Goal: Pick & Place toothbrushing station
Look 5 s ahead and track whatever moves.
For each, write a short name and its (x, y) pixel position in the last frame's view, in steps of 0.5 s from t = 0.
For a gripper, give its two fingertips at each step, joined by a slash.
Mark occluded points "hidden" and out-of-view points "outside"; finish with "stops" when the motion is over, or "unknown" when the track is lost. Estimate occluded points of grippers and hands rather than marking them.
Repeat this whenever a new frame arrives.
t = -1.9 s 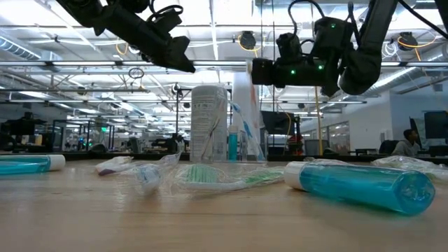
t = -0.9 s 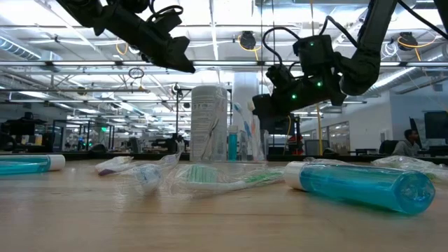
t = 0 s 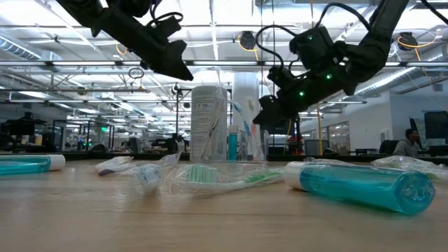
wrapped orange toothbrush: (115, 164) (115, 164) (115, 164) (115, 164) (115, 164) (115, 164) (110, 165) (106, 166) (99, 165) (97, 162) (148, 144)
robot's left gripper: (188, 78)/(192, 78) (187, 90)/(191, 87) (167, 117)/(171, 112) (152, 149)/(155, 146) (126, 149)/(133, 148) (115, 158)/(124, 159) (119, 166)/(126, 167) (121, 166)/(128, 167) (121, 166)/(128, 167) (137, 164)/(139, 164) (178, 138)/(180, 138)

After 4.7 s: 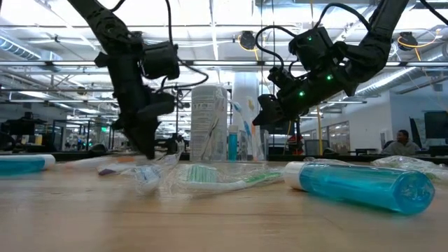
wrapped orange toothbrush: (107, 160) (175, 133) (200, 108) (204, 101) (206, 106) (209, 112) (211, 119) (204, 124) (201, 128) stops
clear plastic organizer: (232, 146) (232, 146) (232, 146) (232, 146) (232, 146) (232, 146) (232, 146) (228, 145) (224, 146) stops
small blue mouthwash bottle: (232, 143) (232, 143) (232, 143) (232, 143) (232, 143) (232, 143) (232, 143) (230, 143) (222, 143) (220, 143) (225, 143)
robot's left gripper: (150, 158)/(151, 158) (201, 116)/(202, 116) (214, 79)/(216, 79) (209, 69)/(211, 69) (207, 74)/(209, 73) (216, 65)/(218, 66) (223, 83)/(224, 84) (213, 95)/(215, 97) (206, 91)/(211, 97) (203, 82)/(211, 92) (191, 77)/(200, 80)

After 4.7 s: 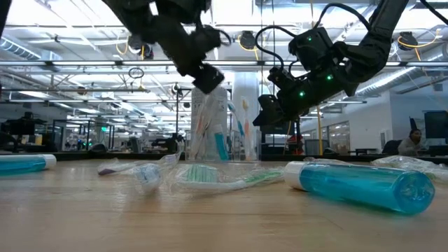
small blue mouthwash bottle: (20, 165) (20, 165) (20, 165) (20, 165) (20, 165) (20, 165) (20, 165) (20, 165) (19, 165) (18, 165) (51, 153)
robot's left gripper: (202, 78)/(210, 86) (181, 91)/(187, 94) (210, 99)/(212, 96) (213, 105)/(219, 105) (199, 98)/(208, 99) (185, 69)/(192, 69) (159, 99)/(163, 97) (67, 129)/(77, 127) (31, 149)/(47, 151) (17, 166)/(33, 171) (38, 165)/(48, 169)
robot's right gripper: (258, 123)/(265, 121) (258, 123)/(265, 122) (258, 123)/(265, 122) (258, 123)/(265, 121) (258, 123)/(265, 121) (254, 119)/(261, 119) (243, 109)/(248, 111) (244, 111)/(249, 113) (244, 111)/(249, 113) (243, 108)/(247, 108) (242, 103)/(246, 103)

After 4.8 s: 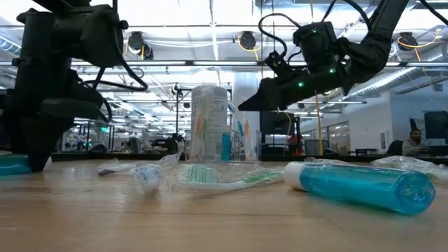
small blue mouthwash bottle: (18, 165) (102, 136) (179, 106) (218, 76) (221, 71) (217, 76) (220, 80) (225, 78) stops
robot's left gripper: (21, 167)/(32, 170) (106, 142)/(111, 143) (192, 100)/(195, 99) (224, 61)/(229, 59) (223, 61)/(229, 59) (222, 65)/(227, 63) (226, 72)/(231, 75) (228, 66)/(234, 67) stops
robot's right gripper: (243, 107)/(247, 107) (241, 103)/(246, 103) (239, 94)/(237, 97) (235, 86)/(236, 91) (234, 79)/(234, 83) (234, 69)/(236, 77) (234, 61)/(238, 70) (234, 55)/(238, 63) (228, 57)/(234, 64) (230, 61)/(235, 67) (229, 63)/(232, 66)

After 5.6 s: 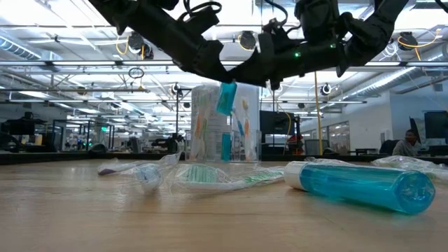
small blue mouthwash bottle: (227, 94) (236, 106) (232, 96) (231, 114) (230, 132) (228, 143) stops
wrapped green toothbrush: (405, 167) (405, 167) (405, 167) (405, 167) (405, 167) (405, 167) (405, 167) (405, 167) (405, 167) (405, 167) (396, 168)
robot's left gripper: (221, 77)/(230, 79) (207, 63)/(218, 67) (196, 42)/(206, 45) (195, 43)/(205, 47) (195, 45)/(204, 48) (195, 45)/(204, 48) (195, 45)/(204, 49) (199, 47)/(208, 48) (200, 52)/(208, 54) (210, 62)/(216, 63) (210, 65)/(215, 67)
robot's right gripper: (231, 76)/(234, 79) (238, 89)/(241, 90) (236, 80)/(238, 82) (226, 103)/(229, 104) (232, 115)/(236, 115) (232, 115)/(238, 115) (235, 112)/(241, 112) (284, 129)/(287, 130) (354, 144)/(360, 147) (375, 146)/(387, 148) (380, 171)/(391, 172)

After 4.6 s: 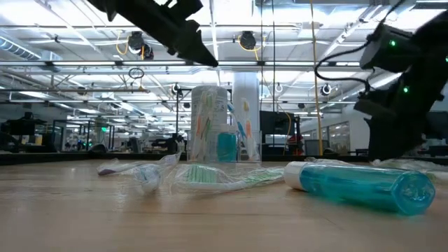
wrapped green toothbrush: (405, 167) (393, 168) (370, 144) (347, 120) (320, 101) (281, 103) (241, 106) (250, 120) (253, 127) (252, 130) (251, 133)
robot's left gripper: (211, 63)/(216, 64) (210, 65)/(215, 67) (210, 65)/(215, 67) (210, 66)/(214, 67) (206, 63)/(212, 67) (206, 63)/(212, 66) (201, 57)/(208, 60) stops
robot's right gripper: (373, 153)/(384, 156) (371, 165)/(380, 165) (369, 165)/(370, 165) (316, 99)/(317, 99) (298, 76)/(299, 77) (249, 56)/(250, 56) (230, 84)/(230, 85) (247, 103)/(248, 103) (254, 109)/(255, 109) (253, 113)/(255, 113) (251, 113)/(256, 112)

